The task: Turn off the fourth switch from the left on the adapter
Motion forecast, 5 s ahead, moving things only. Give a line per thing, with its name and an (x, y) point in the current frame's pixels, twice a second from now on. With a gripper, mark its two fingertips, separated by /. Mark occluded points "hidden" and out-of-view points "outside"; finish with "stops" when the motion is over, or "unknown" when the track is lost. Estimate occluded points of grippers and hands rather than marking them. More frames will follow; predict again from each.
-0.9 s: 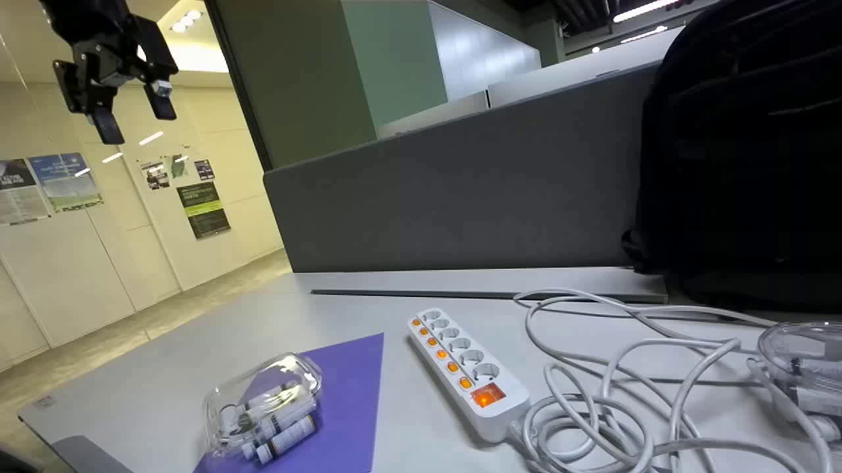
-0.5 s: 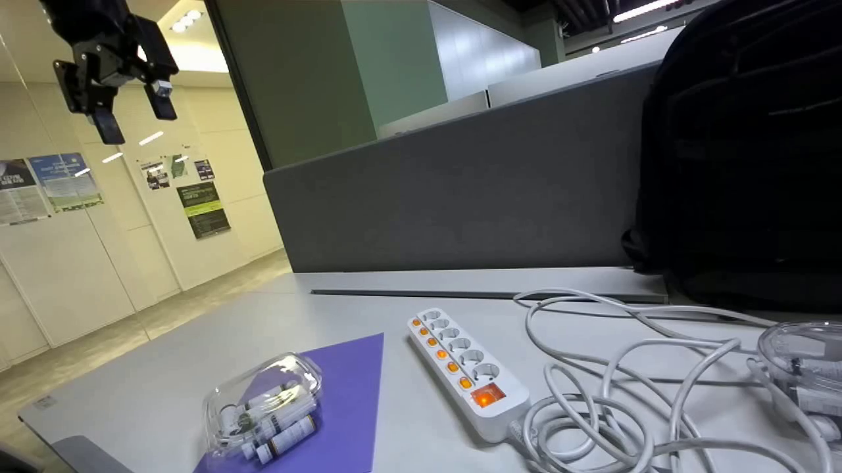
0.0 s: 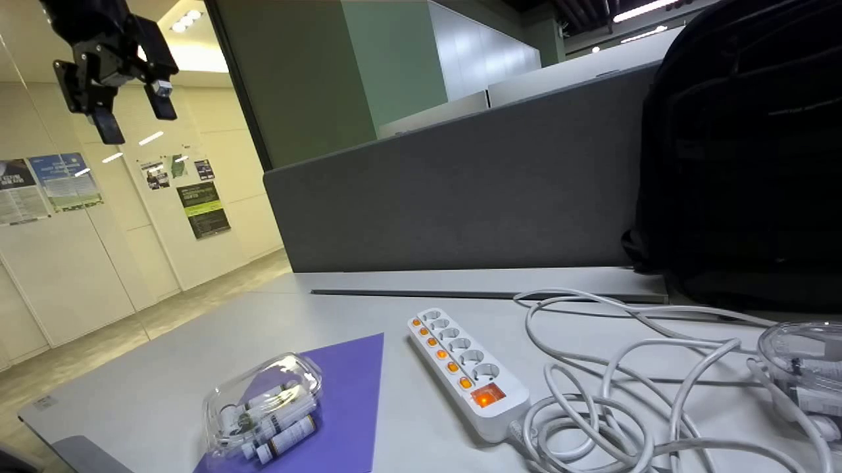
gripper: (168, 118)/(118, 140) (218, 111)/(178, 137) (332, 144)/(300, 167) (383, 216)/(350, 219) (394, 230)/(361, 230) (424, 254)/(396, 251) (447, 288)/(436, 285) (440, 319)/(440, 319) (439, 338)/(439, 337) (437, 350)/(437, 350) (436, 354)/(436, 354)

